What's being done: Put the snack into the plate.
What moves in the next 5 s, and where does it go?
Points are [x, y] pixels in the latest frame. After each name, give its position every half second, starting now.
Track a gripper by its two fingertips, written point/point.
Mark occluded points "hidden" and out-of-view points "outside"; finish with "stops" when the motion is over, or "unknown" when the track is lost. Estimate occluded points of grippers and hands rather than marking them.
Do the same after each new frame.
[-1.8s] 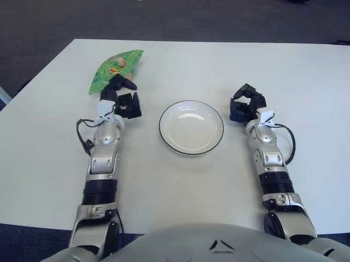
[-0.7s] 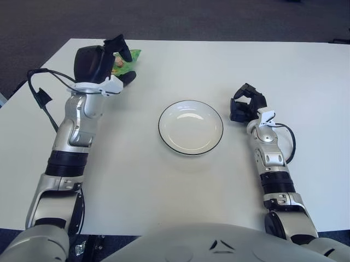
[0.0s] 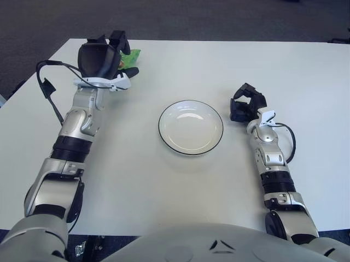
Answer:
green chip bag: [115, 71] [115, 71] [114, 70] [116, 69] [127, 72] [139, 82] [144, 97] [145, 111] [143, 113] stops
left gripper: [138, 70]/[129, 54] [127, 67]/[117, 42] [123, 75]/[111, 54] [124, 81]/[112, 63] [133, 85]/[125, 68] [136, 96]/[138, 76] [135, 115]/[145, 92] [133, 130]/[149, 105] [136, 130]/[146, 103] [140, 121]/[141, 91] [143, 107]/[135, 78]

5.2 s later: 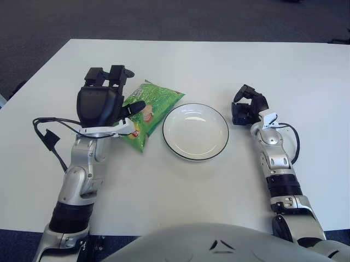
green chip bag: [142, 114] [142, 114] [141, 113] [141, 113] [139, 112] [135, 110] [131, 110] [123, 113] [117, 113] [113, 110] [114, 103]
left gripper: [144, 103]/[133, 75] [155, 105]/[145, 76] [158, 109]/[147, 79] [161, 114]/[148, 82] [162, 117]/[148, 84] [159, 118]/[144, 83] [156, 119]/[139, 82] [150, 124]/[131, 85] [145, 124]/[125, 85] [138, 120]/[125, 86] [132, 115]/[132, 89]

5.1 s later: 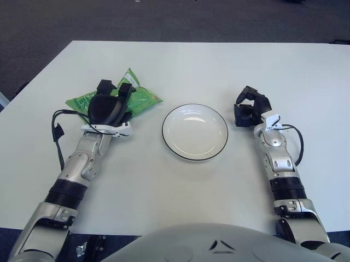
green chip bag: [114, 102] [107, 102] [106, 100] [117, 89] [134, 81] [161, 86] [186, 97] [203, 106] [201, 111] [199, 116] [201, 124]
left gripper: [131, 114]/[134, 90] [122, 114]/[128, 92] [120, 112]/[126, 91] [128, 103]/[136, 83] [142, 97]/[153, 79] [163, 103]/[178, 85] [182, 110]/[198, 95] [196, 115]/[213, 102] [199, 120]/[219, 107] [199, 130]/[221, 109] [202, 144]/[225, 113]

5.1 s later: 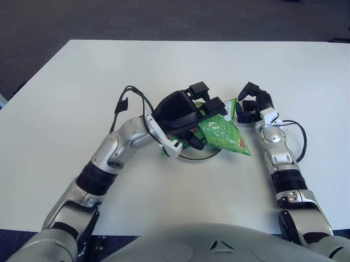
left gripper: [203, 147]/[226, 114] [200, 154]/[231, 114] [197, 152]/[231, 108] [194, 141]/[224, 89] [190, 131]/[216, 72] [182, 124]/[203, 61] [169, 120]/[183, 57] [157, 116]/[164, 58] [147, 111]/[149, 60] [138, 103]/[138, 65] [131, 95]/[136, 66]

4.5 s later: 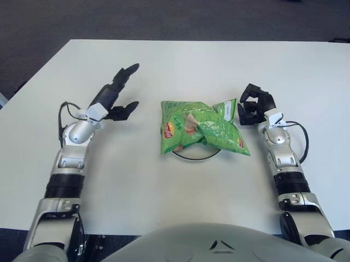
left gripper: [138, 103]/[138, 65] [131, 95]/[136, 66] [125, 90]/[133, 69] [120, 90]/[129, 76] [119, 92]/[129, 82] [125, 95]/[132, 87] [131, 98]/[134, 92] [136, 102]/[138, 96] [139, 106]/[141, 101] [142, 111]/[145, 106] [141, 108]/[144, 104]

